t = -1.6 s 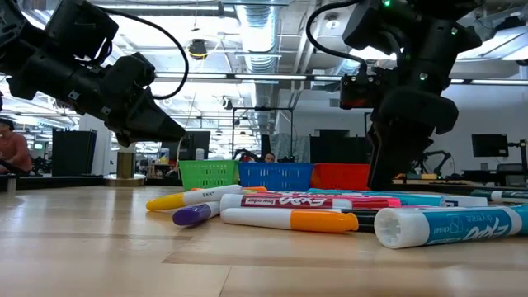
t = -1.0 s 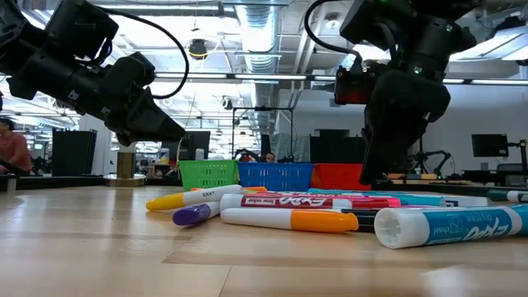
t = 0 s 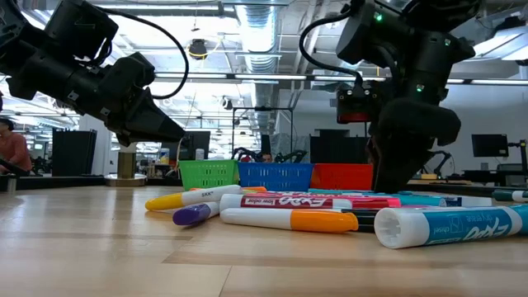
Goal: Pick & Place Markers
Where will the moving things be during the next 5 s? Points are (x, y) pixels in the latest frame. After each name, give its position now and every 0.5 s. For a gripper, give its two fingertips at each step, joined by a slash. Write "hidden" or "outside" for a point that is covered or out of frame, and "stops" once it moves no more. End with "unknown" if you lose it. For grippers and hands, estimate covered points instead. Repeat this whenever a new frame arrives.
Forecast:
teal highlighter: (360, 194) (350, 174) (340, 154) (331, 134) (301, 111) (289, 94) (282, 95) (274, 118) (269, 152) (270, 157) hidden
robot's right gripper: (379, 215)/(376, 212) (378, 211)/(376, 209) (376, 186)/(375, 186) (338, 142)/(339, 142) (299, 114)/(301, 115) (291, 103)/(294, 103) (293, 84)/(296, 86) (269, 125)/(272, 126) (277, 162)/(279, 161) (280, 164)/(282, 163) (283, 164)/(287, 161)

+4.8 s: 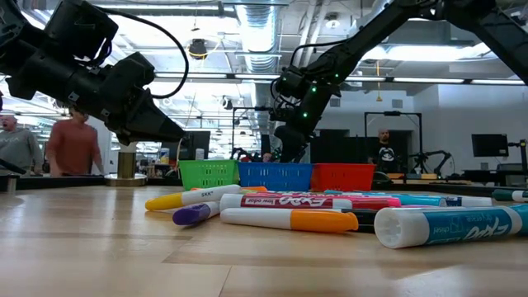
robot's left gripper: (182, 140)/(183, 136) (182, 140)/(183, 136) (181, 141)/(182, 137) (181, 140)/(183, 137) (184, 137)/(186, 133) (183, 136)/(185, 132) (182, 138)/(184, 133) (178, 145)/(180, 139) (178, 152)/(180, 146) stops
robot's right gripper: (280, 164)/(284, 162) (281, 156)/(285, 154) (299, 115)/(302, 114) (361, 123)/(366, 125) (359, 107)/(365, 116) (362, 84)/(362, 98) (397, 141)/(395, 156) (383, 152)/(381, 162) (391, 176)/(389, 181) (393, 189)/(390, 191) (394, 214)/(392, 214)

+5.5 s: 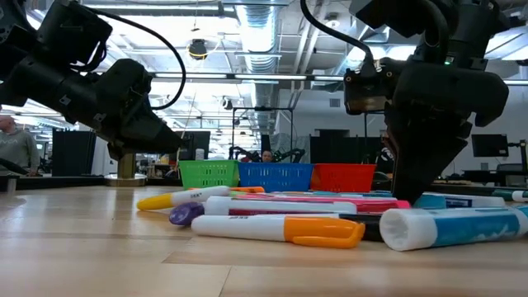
teal highlighter: (380, 200) (380, 200) (366, 184) (339, 82) (313, 54) (281, 43) (285, 64) (292, 86) (282, 119) (282, 131) (282, 142)
robot's right gripper: (395, 215)/(394, 215) (394, 212)/(393, 212) (382, 192)/(382, 192) (351, 89)/(351, 94) (334, 65)/(334, 69) (278, 51)/(281, 53) (287, 70)/(290, 71) (289, 93)/(292, 94) (280, 135)/(284, 136) (283, 150)/(286, 149) (285, 152)/(287, 151)

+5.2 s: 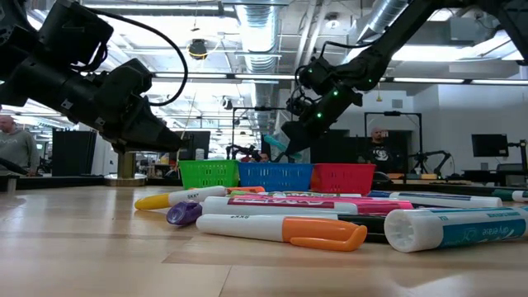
robot's left gripper: (180, 150)/(182, 147) (180, 150)/(182, 147) (180, 150)/(182, 147) (180, 150)/(182, 146) (205, 127)/(207, 120) (256, 150)/(259, 149) (244, 159)/(249, 160) (243, 165)/(251, 163) (237, 173)/(245, 173) (238, 177)/(245, 175) (234, 195)/(241, 195)
robot's right gripper: (285, 154)/(289, 153) (285, 155)/(291, 153) (295, 133)/(299, 132) (343, 137)/(342, 138) (384, 135)/(384, 137) (398, 120)/(397, 124) stops

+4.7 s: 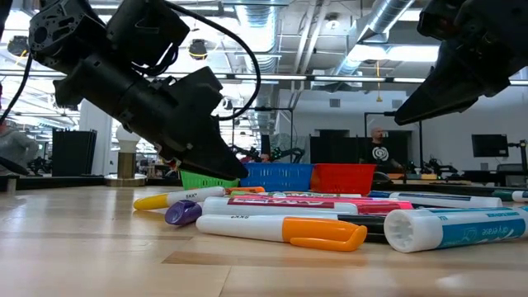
orange highlighter: (228, 191) (222, 192) (217, 192) (216, 192) (219, 190) (223, 179) (233, 89) (232, 50) (238, 74) (243, 101) (247, 106)
robot's left gripper: (237, 179)/(244, 177) (232, 199)/(239, 200) (232, 199)/(238, 200) (234, 199)/(238, 199) (237, 194)/(241, 195) (239, 186)/(244, 186) (255, 75)/(258, 71) (255, 48)/(250, 38) (260, 52)/(257, 44) (257, 116)/(260, 110) (263, 114)/(267, 110)
robot's right gripper: (397, 118)/(396, 122) (397, 118)/(396, 122) (397, 119)/(396, 122) (397, 119)/(396, 122) (397, 119)/(396, 122) (397, 118)/(396, 122) (386, 103)/(385, 107) (379, 27)/(372, 37) (358, 60)/(354, 67) (353, 61)/(351, 69) (350, 67)/(348, 74)

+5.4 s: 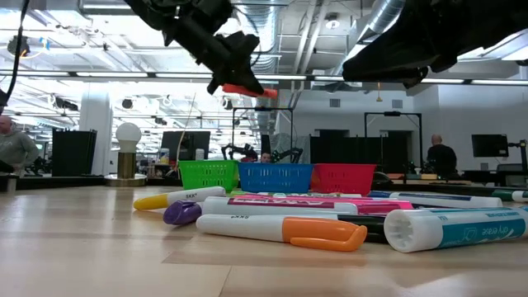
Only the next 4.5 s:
orange highlighter: (250, 91) (260, 109) (270, 127) (276, 138) hidden hidden hidden hidden hidden hidden
robot's left gripper: (256, 95)/(259, 93) (248, 101)/(251, 99) (279, 130)/(281, 129) (282, 140)/(284, 139) (281, 141)/(284, 140) (280, 141)/(284, 140) (276, 149)/(280, 148) (276, 132)/(279, 130) (244, 104)/(241, 96) (193, 77)/(180, 66)
robot's right gripper: (342, 72)/(342, 78) (330, 108)/(336, 113) (328, 112)/(334, 114) (331, 116)/(337, 118) (332, 117)/(337, 119) (332, 118)/(337, 120) (332, 119)/(337, 120) (332, 119)/(337, 121) (348, 111)/(350, 115) (361, 101)/(361, 107)

